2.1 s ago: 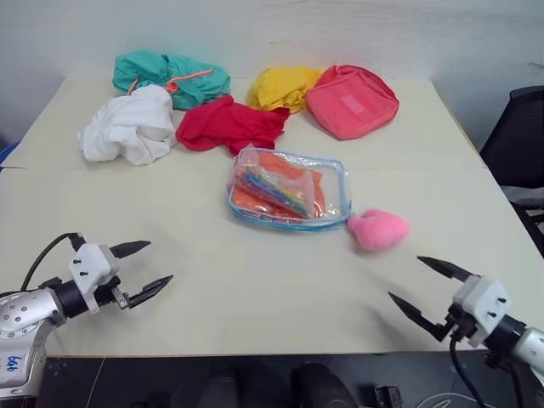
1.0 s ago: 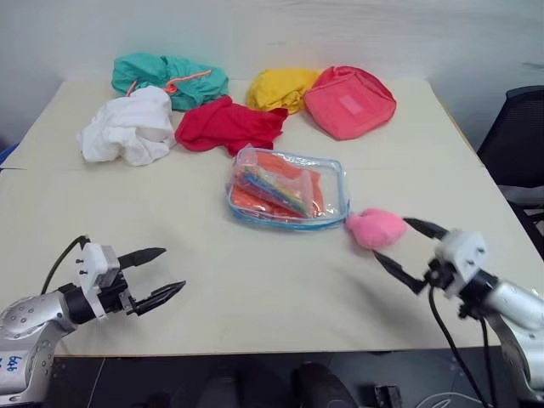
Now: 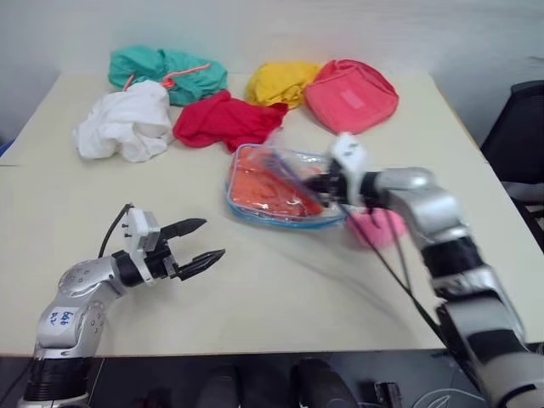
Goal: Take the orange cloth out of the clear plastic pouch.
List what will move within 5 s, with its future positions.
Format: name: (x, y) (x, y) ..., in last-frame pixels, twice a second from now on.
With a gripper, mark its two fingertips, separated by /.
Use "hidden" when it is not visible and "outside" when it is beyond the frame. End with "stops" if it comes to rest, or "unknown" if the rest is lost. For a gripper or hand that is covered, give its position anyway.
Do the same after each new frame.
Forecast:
clear plastic pouch with blue trim: (286, 187) (296, 187) (293, 187) (293, 186) (289, 182) (270, 207) (269, 216) (273, 219) (273, 219) (271, 217) (270, 215)
orange cloth: (274, 184) (282, 183) (279, 183) (279, 182) (274, 180) (256, 204) (255, 214) (260, 215) (259, 216) (258, 213) (257, 210)
bag of colorful zip ties: (294, 173) (512, 224) (511, 243) (506, 252) (504, 251) (496, 247) (498, 248) (503, 251) (502, 251) (505, 253) (508, 255)
pink plush toy: (376, 227) (387, 228) (382, 226) (381, 226) (381, 226) (371, 225) (372, 227) (375, 229) (368, 224) (334, 244) (301, 264)
left gripper: (207, 221)/(225, 250) (225, 220)/(241, 248) (212, 219)/(228, 249) (192, 222)/(210, 253) (191, 229)/(209, 259) (193, 236)/(210, 267) (190, 242)/(207, 274) (201, 239)/(216, 273) (212, 238)/(225, 274) (215, 239)/(228, 275) (219, 240)/(230, 277)
right gripper: (304, 179)/(301, 183) (519, 235)/(518, 238) (445, 218)/(434, 242) (352, 194)/(335, 231) (289, 206)/(285, 215) (273, 235)/(270, 240) (283, 241)/(279, 250) (350, 212)/(343, 236) (382, 222)/(371, 233) (348, 243)/(342, 260) (314, 264)/(313, 288)

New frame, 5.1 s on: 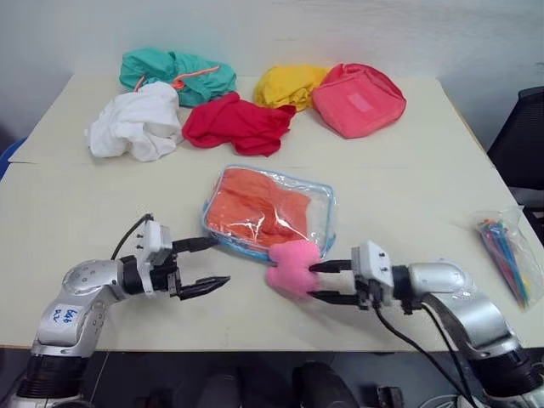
clear plastic pouch with blue trim: (269, 214) (269, 213) (267, 212) (265, 211) (275, 206) (282, 206) (286, 212) (288, 212) (288, 212) (290, 212) (295, 211)
orange cloth: (257, 210) (257, 209) (255, 208) (253, 207) (262, 202) (269, 201) (272, 206) (275, 206) (275, 206) (277, 205) (281, 205)
bag of colorful zip ties: (509, 256) (508, 255) (505, 253) (502, 251) (502, 251) (500, 250) (500, 250) (503, 251) (503, 251) (505, 252) (510, 255)
pink plush toy: (294, 268) (298, 271) (292, 269) (287, 267) (218, 228) (173, 200) (180, 210) (193, 218) (190, 213) stops
left gripper: (219, 241)/(230, 277) (241, 256)/(249, 285) (260, 262)/(267, 279) (279, 268)/(286, 273) (215, 233)/(220, 235) (173, 206)/(177, 206) (177, 216)/(184, 217) (181, 217)/(196, 224) (163, 207)/(184, 225) (165, 227)/(181, 257) (214, 223)/(220, 264)
right gripper: (308, 268)/(307, 293) (328, 256)/(328, 281) (325, 244)/(325, 259) (322, 233)/(323, 236) (326, 232)/(327, 235) (329, 237)/(331, 240) (332, 239)/(336, 251) (344, 232)/(348, 265) (344, 231)/(343, 276) (309, 223)/(300, 265) (300, 228)/(289, 267)

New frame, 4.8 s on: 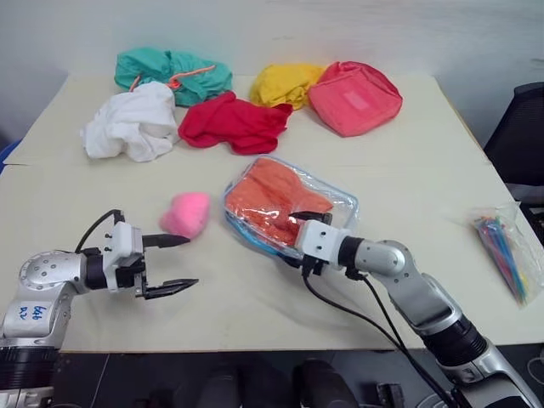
clear plastic pouch with blue trim: (291, 211) (299, 212) (300, 212) (302, 208) (305, 208) (301, 207) (297, 205) (292, 203) (288, 202) stops
orange cloth: (277, 205) (285, 205) (287, 205) (288, 202) (291, 202) (288, 201) (283, 200) (278, 199) stops
bag of colorful zip ties: (506, 252) (515, 258) (516, 258) (514, 256) (515, 257) (513, 256) (510, 254) (507, 252) stops
left gripper: (190, 241)/(199, 280) (243, 205)/(244, 246) (266, 204)/(259, 235) (267, 220)/(265, 224) (270, 222)/(269, 226) (267, 214)/(265, 218) (263, 215)/(261, 220) (259, 217)/(258, 221) stops
right gripper: (288, 215)/(275, 252) (317, 242)/(306, 284) (336, 250)/(321, 292) (335, 254)/(320, 297) (299, 229)/(280, 263) (275, 222)/(258, 263) (269, 218)/(257, 249) (264, 215)/(256, 236) (278, 213)/(270, 235) (282, 231)/(276, 243) (283, 224)/(279, 236)

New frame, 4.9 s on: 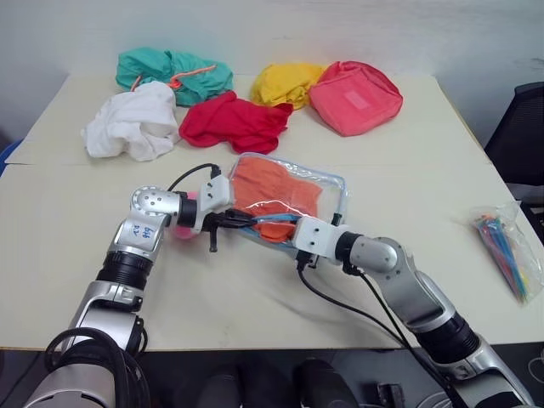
clear plastic pouch with blue trim: (288, 201) (288, 201) (284, 199) (281, 196) (279, 194) (277, 192) (275, 190) (276, 192) stops
orange cloth: (275, 198) (276, 197) (271, 194) (267, 191) (268, 193) (271, 198) (275, 203) (311, 219) (372, 232) (418, 244) (417, 247)
left gripper: (258, 218)/(257, 223) (261, 219)/(259, 224) (263, 217)/(261, 221) (267, 212)/(265, 216) (268, 209)/(267, 213) (268, 207)/(266, 210) (267, 204)/(266, 208) (265, 204)/(264, 209) (265, 209)/(264, 214) (265, 212)/(267, 219) (243, 197)/(246, 234)
right gripper: (284, 224)/(280, 237) (279, 223)/(275, 234) (269, 215)/(265, 226) (261, 211)/(257, 220) (262, 214)/(259, 218) (272, 214)/(269, 218) (281, 215)/(279, 218) (314, 230)/(312, 234) (382, 251)/(378, 258) (418, 266)/(416, 288) (434, 240)/(409, 283)

